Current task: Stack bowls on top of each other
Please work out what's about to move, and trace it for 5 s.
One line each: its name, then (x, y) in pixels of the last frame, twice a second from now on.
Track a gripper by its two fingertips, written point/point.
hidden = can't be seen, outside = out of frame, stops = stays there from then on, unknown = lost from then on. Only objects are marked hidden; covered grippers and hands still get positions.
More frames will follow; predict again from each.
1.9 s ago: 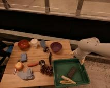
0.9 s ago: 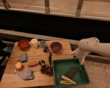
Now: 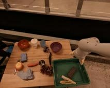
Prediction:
robot's right gripper: (71, 55)/(83, 63) (69, 54)/(81, 61) (57, 51)/(69, 57) (53, 51)/(65, 56) (56, 52)/(68, 56) (55, 49)/(67, 52) (50, 47)/(63, 49) (44, 45)/(57, 47) (46, 46)/(59, 48) (45, 46)/(57, 46) (34, 43)/(46, 42)

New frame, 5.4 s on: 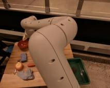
red bowl: (24, 45) (24, 45) (24, 45) (24, 45) (24, 45) (24, 45) (24, 45) (24, 45) (22, 46) (19, 45) (19, 39)
robot's right gripper: (26, 40)/(38, 39) (24, 39)/(37, 39) (23, 42)/(34, 42) (22, 44)/(33, 45) (20, 45)/(31, 47) (19, 44)/(30, 46) (23, 43)/(33, 46) (25, 44)/(33, 47) (27, 46)/(30, 47) (26, 46)/(26, 46) (24, 42)/(24, 42)

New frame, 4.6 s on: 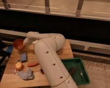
red bowl: (19, 44) (19, 38) (21, 32) (28, 30) (32, 29) (40, 30) (48, 32) (49, 34) (50, 37) (53, 40) (56, 43)
robot's right gripper: (26, 46)/(26, 46) (24, 40)/(24, 40) (30, 33)/(31, 33) (41, 31)/(42, 32) (41, 32)/(41, 32) (47, 33)/(48, 33) (55, 36)/(56, 36) (55, 36)/(55, 36) (57, 42)/(58, 42) (61, 46)/(62, 46) (60, 46)/(62, 48)

